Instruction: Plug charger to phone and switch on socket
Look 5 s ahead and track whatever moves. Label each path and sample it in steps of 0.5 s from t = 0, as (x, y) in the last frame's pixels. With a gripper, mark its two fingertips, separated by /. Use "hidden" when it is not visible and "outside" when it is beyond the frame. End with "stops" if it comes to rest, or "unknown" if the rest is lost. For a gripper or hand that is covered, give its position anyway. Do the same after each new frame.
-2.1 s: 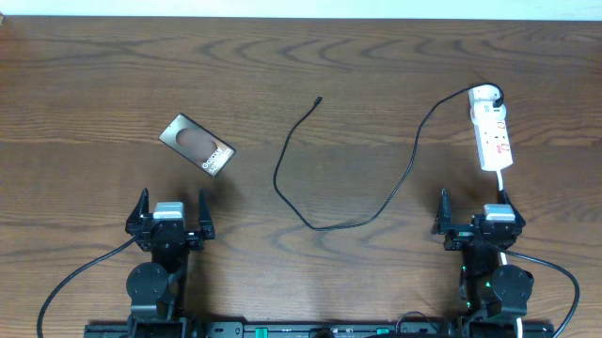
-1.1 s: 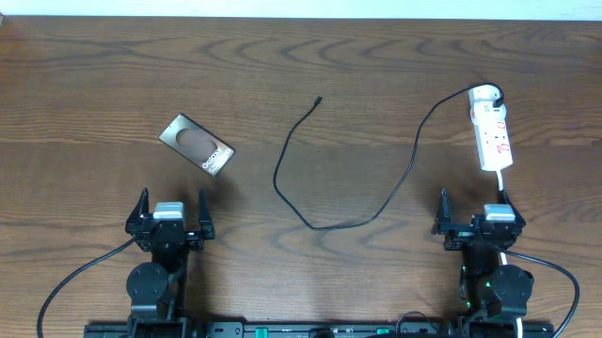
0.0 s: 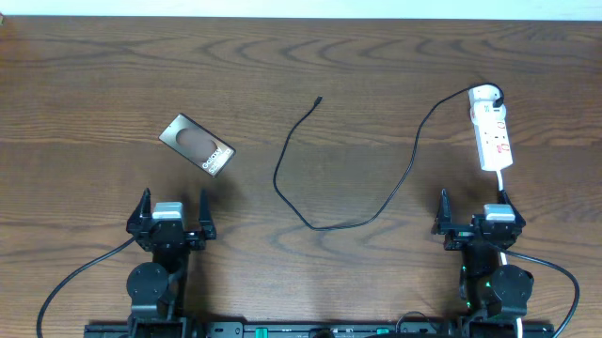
robot's left gripper: (152, 193)/(202, 192) (173, 200)/(215, 194) (160, 161)/(205, 146) (190, 154)/(231, 134) (177, 164)/(211, 129) (174, 144)/(206, 112) (171, 157)/(198, 126) (171, 150)/(199, 121) (174, 156)/(202, 128) (176, 157)/(203, 128) (184, 157)/(212, 129)

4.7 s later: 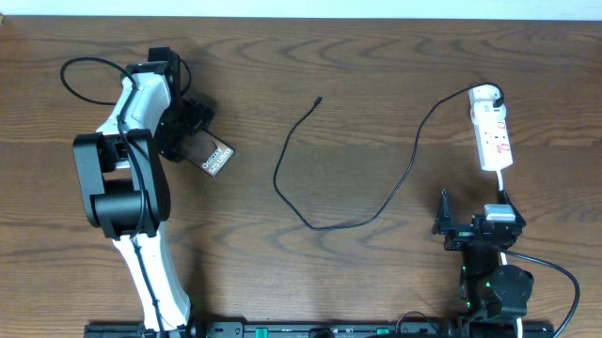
Galaxy smartphone: (197, 145) (199, 143) (200, 143) (200, 143) (200, 143) (200, 143) (199, 144) (199, 144) (198, 149) (209, 146) (228, 137)
robot's left gripper: (177, 158)/(204, 129) (188, 157)/(217, 130) (190, 161)/(216, 132) (190, 163)/(213, 132) (190, 163)/(211, 134) (192, 161)/(210, 135) (192, 159)/(209, 136) (192, 160)/(209, 137) (188, 166)/(205, 143) (202, 162)/(218, 137) (228, 147)/(242, 119)

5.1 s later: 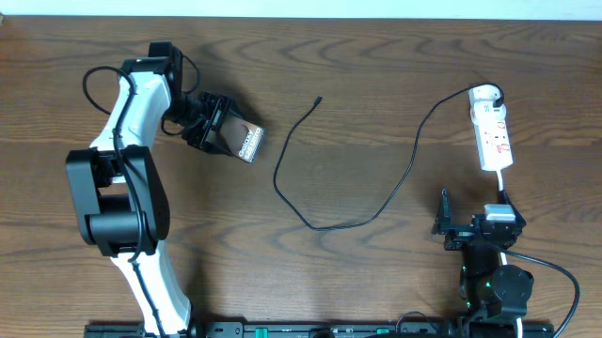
Galaxy smartphone: (232, 134) (221, 141) (219, 144) (219, 144) (218, 146) (216, 147) (218, 145) (233, 147) (243, 149) (245, 145) (246, 140)
robot's left gripper: (230, 149)/(243, 120) (218, 159)/(230, 129) (222, 161)/(236, 131) (222, 161)/(236, 131) (220, 163)/(234, 134) (216, 166)/(232, 137) (220, 162)/(234, 133) (237, 162)/(255, 135) (237, 163)/(257, 139) (236, 160)/(256, 136) (242, 154)/(260, 128)
robot's right gripper: (444, 191)/(498, 192) (444, 191)/(498, 192) (444, 191)/(498, 192) (444, 191)/(498, 192) (438, 192)/(490, 190) (409, 204)/(428, 201) (403, 205)/(418, 204) (354, 166)/(382, 161) (276, 146)/(303, 138) (258, 152)/(278, 147) (256, 150)/(272, 148)

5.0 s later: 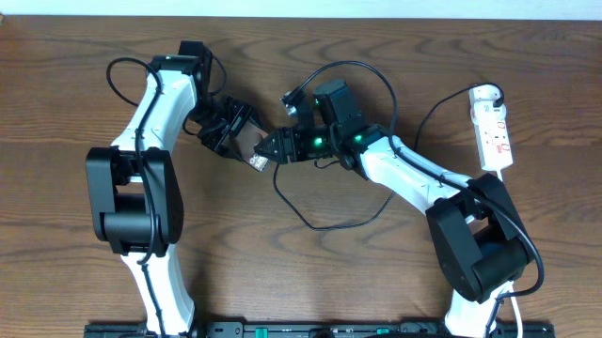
Galaxy smartphone: (246, 140) (250, 140) (253, 143) (257, 144) (266, 131) (279, 90) (283, 79) (282, 65) (274, 47) (271, 54) (249, 61)
robot's left gripper: (242, 154)/(260, 128) (247, 153)/(261, 125) (250, 152)/(263, 124) (252, 146)/(265, 114) (207, 123)/(230, 86) (183, 101)/(213, 72) (200, 89)/(230, 69) (222, 73)/(244, 40) (235, 72)/(257, 38) (246, 67)/(259, 30) (249, 55)/(256, 22)
robot's right gripper: (256, 150)/(272, 148) (259, 141)/(272, 141) (265, 139)/(270, 139) (266, 141)/(266, 141) (282, 126)/(282, 126) (304, 88)/(304, 88) (308, 91)/(308, 91) (303, 63)/(303, 63) (296, 54)/(296, 54) (293, 63)/(293, 63) (272, 69)/(272, 69)

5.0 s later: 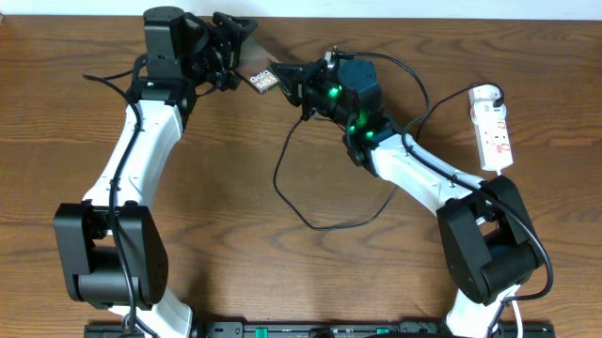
Galaxy smartphone: (249, 61) (251, 55) (252, 52) (251, 48) (256, 50) (221, 53) (201, 57) (206, 63) stops
robot's left gripper: (249, 55)/(256, 22) (242, 49)/(246, 23) (240, 43)/(242, 23) (242, 35)/(242, 33) (242, 36)/(242, 34) (214, 35)/(214, 34) (190, 40)/(190, 39) (196, 43)/(196, 42) (199, 51)/(199, 50) stops
robot's right gripper: (272, 69)/(272, 69) (275, 61)/(275, 61) (276, 60)/(276, 60) (277, 57)/(277, 57) (272, 43)/(274, 80) (304, 67)/(318, 93) (295, 116)/(325, 126) (276, 90)/(294, 85) (283, 100)/(297, 106) (298, 103)/(313, 111) (294, 100)/(312, 107)

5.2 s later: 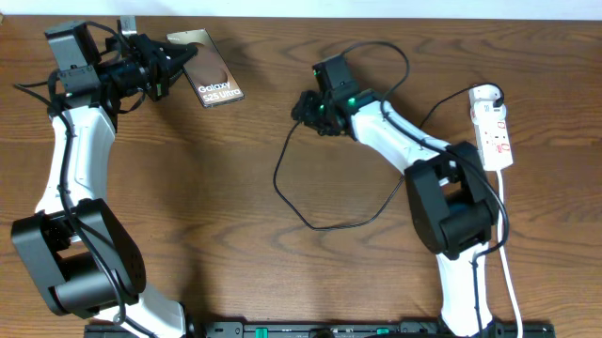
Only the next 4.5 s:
Galaxy smartphone: (205, 68) (205, 68) (206, 72) (211, 90) (214, 102) (214, 102) (214, 102) (211, 102) stops
black charger cable: (399, 185) (399, 185) (406, 203) (415, 224) (420, 239) stops
robot's left gripper: (194, 50)/(194, 49) (194, 50)/(194, 49) (195, 51)/(195, 50) (201, 72)/(202, 71) (205, 84)/(205, 83) (205, 84)/(206, 83) (205, 84)/(206, 83) (199, 83)/(199, 83) stops
robot's right gripper: (294, 112)/(311, 120) (295, 117)/(303, 122) (288, 128)/(288, 128) (296, 153)/(296, 153) (304, 178)/(308, 179) (313, 177)/(330, 181) (308, 167)/(326, 165) (307, 154)/(319, 152) (311, 156)/(317, 155) (314, 159)/(314, 159)

